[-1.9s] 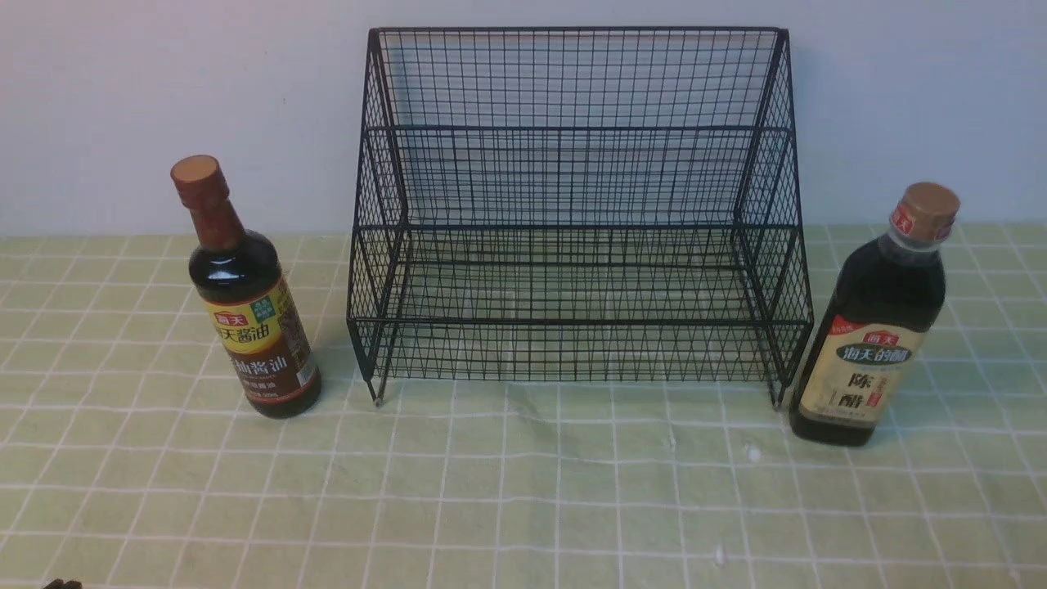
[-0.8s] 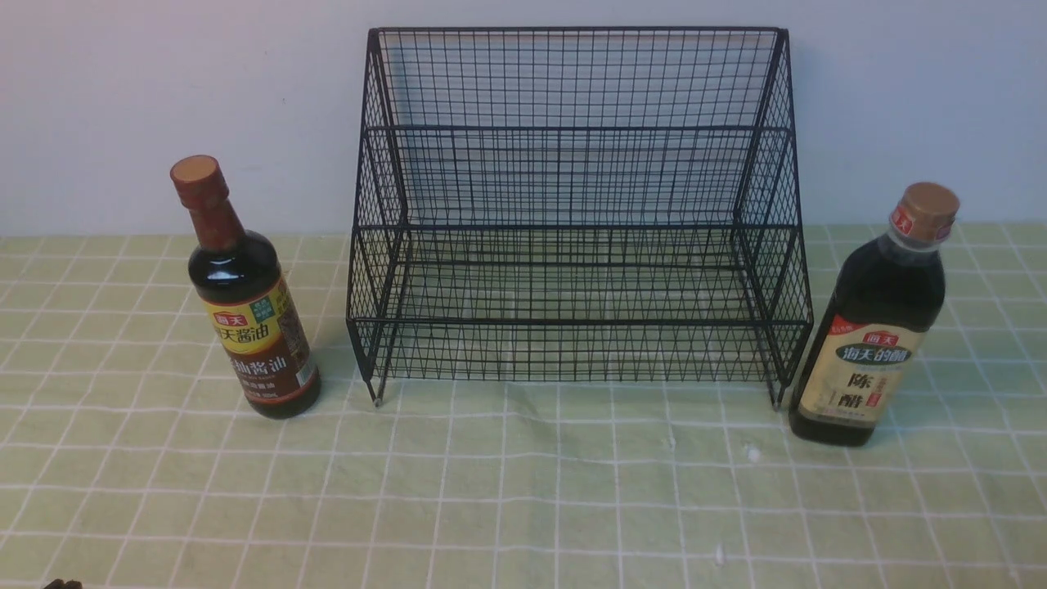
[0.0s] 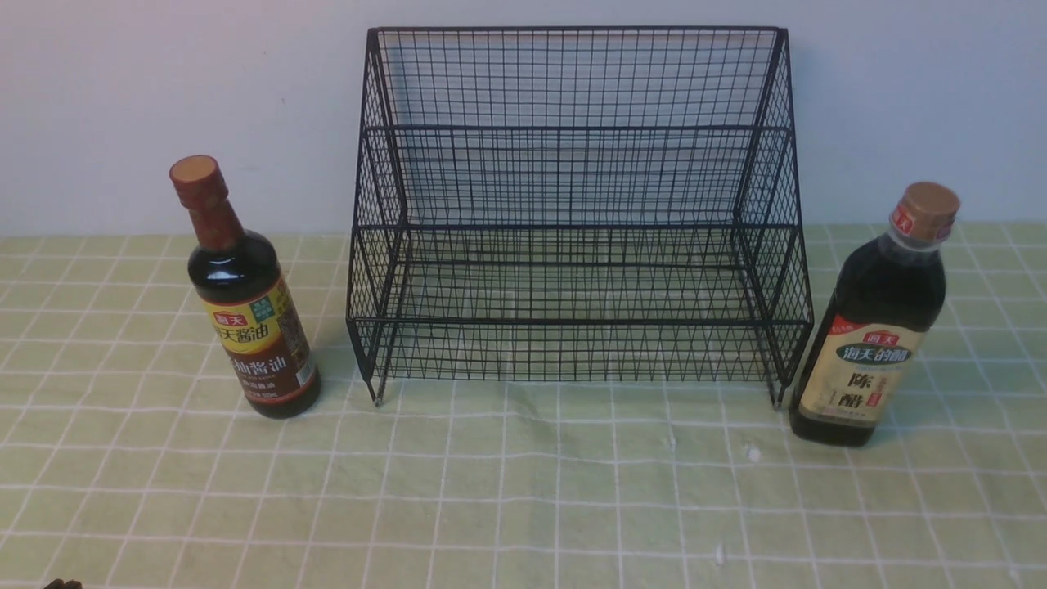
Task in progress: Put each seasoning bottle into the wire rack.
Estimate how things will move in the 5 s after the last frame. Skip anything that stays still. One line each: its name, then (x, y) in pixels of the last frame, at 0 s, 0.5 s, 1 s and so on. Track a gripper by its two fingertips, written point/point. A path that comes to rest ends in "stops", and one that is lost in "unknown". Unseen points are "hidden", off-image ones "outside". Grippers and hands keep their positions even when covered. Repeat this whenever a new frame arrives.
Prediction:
vinegar bottle with beige label: (874, 319) (874, 319) (874, 319) (884, 302) (936, 214) (935, 172) (856, 199) (777, 225) (729, 240) stops
robot's right gripper: outside outside (922, 140)/(995, 139) (862, 228)/(940, 218) (922, 209)/(972, 201) outside (743, 29)/(787, 23) (721, 147)/(760, 139) (727, 80)/(786, 72) outside outside

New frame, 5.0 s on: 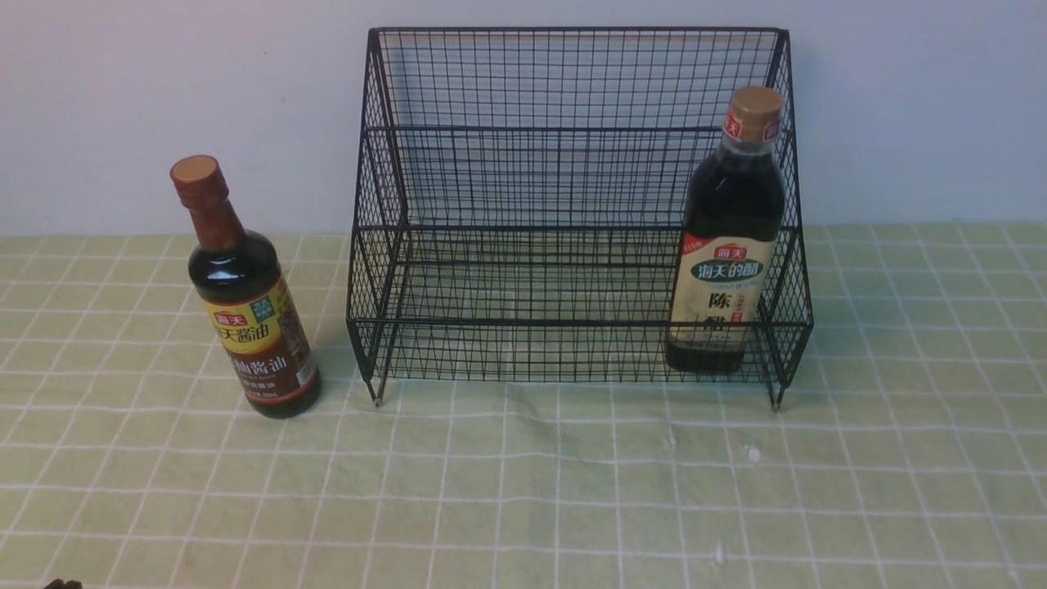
robot's left gripper: outside outside outside outside outside (40, 547)/(40, 547) outside (5, 122)/(33, 121) (134, 92)/(221, 95) (184, 156)/(259, 152) (226, 190)/(260, 190)

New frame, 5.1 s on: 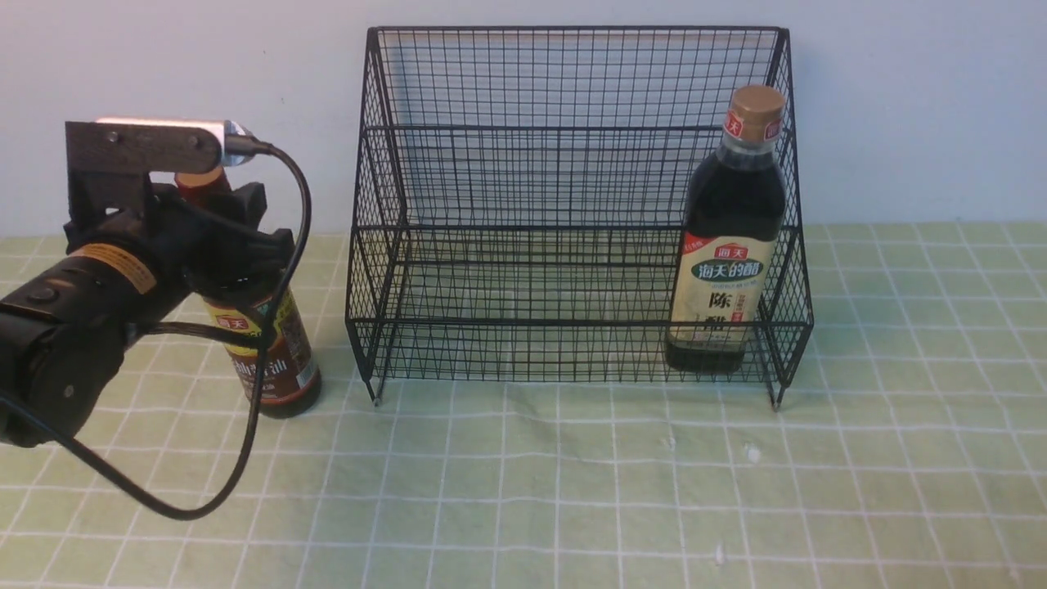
soy sauce bottle with yellow and brown label: (247, 294) (149, 121) (352, 44) (435, 95) (422, 177) (429, 183) (438, 185) stops
robot's left gripper: (229, 192)/(263, 193) outside outside outside (424, 82)/(456, 86) (426, 79)/(461, 83) (367, 5)/(430, 17) outside (72, 28)/(72, 28) outside outside

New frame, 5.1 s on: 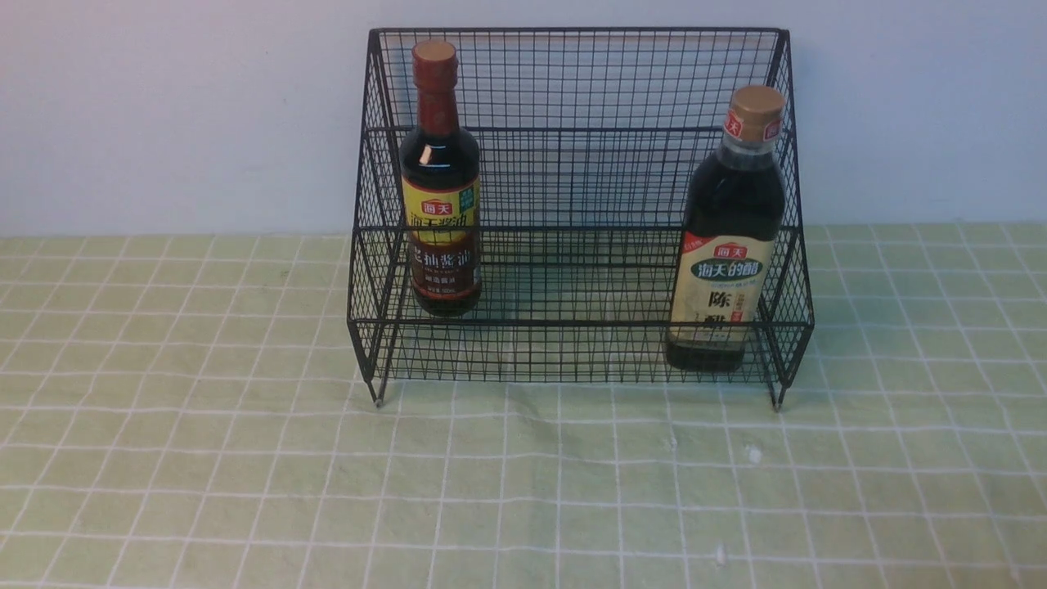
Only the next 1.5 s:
robot's left gripper: outside (38, 582)/(38, 582) outside outside

